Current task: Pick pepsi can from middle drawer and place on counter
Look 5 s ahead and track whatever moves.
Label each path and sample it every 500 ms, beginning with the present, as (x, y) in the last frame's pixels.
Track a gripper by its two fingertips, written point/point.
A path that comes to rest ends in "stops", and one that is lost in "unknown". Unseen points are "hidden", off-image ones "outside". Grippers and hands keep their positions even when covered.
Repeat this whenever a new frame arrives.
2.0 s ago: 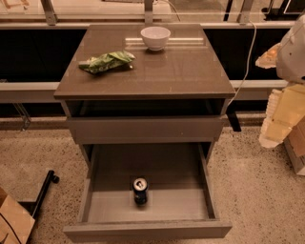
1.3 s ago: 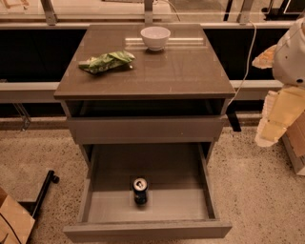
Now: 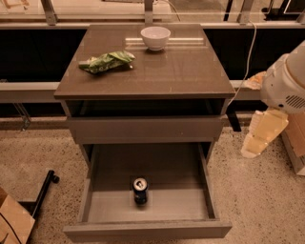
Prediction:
robot gripper: (247, 154)/(244, 84) (231, 162)/(235, 97) (214, 170)/(225, 110) (199, 179)/(211, 123) (185, 189)/(196, 135) (175, 196)/(187, 144) (175, 196)/(188, 145) (162, 201)/(176, 156) (150, 208)/(166, 169) (142, 210)/(159, 176) (133, 208)/(150, 178)

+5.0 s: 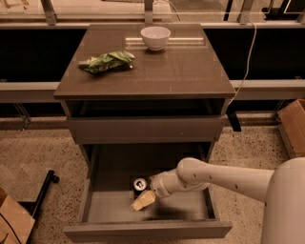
blue pepsi can: (140, 192) (139, 193) (138, 193) (143, 192) (155, 184) (168, 143) (181, 101) (178, 94) (172, 72) (173, 54) (178, 52)
robot gripper: (133, 208)/(150, 178) (130, 204)/(143, 179) (127, 200)/(137, 181) (132, 195)/(141, 178) (143, 185)/(152, 169) (154, 144)/(162, 127) (165, 104)/(171, 85) (163, 97)/(168, 78) (156, 75)/(163, 54) (157, 52)/(166, 35) (164, 48)/(173, 34)

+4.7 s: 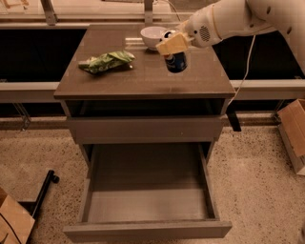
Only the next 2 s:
blue pepsi can: (174, 51) (180, 53) (183, 55) (186, 59) (188, 62)
robot gripper: (158, 48)/(168, 32) (167, 48)/(176, 35) (170, 50)/(180, 37) (171, 54)/(182, 41) (171, 58)/(185, 44)

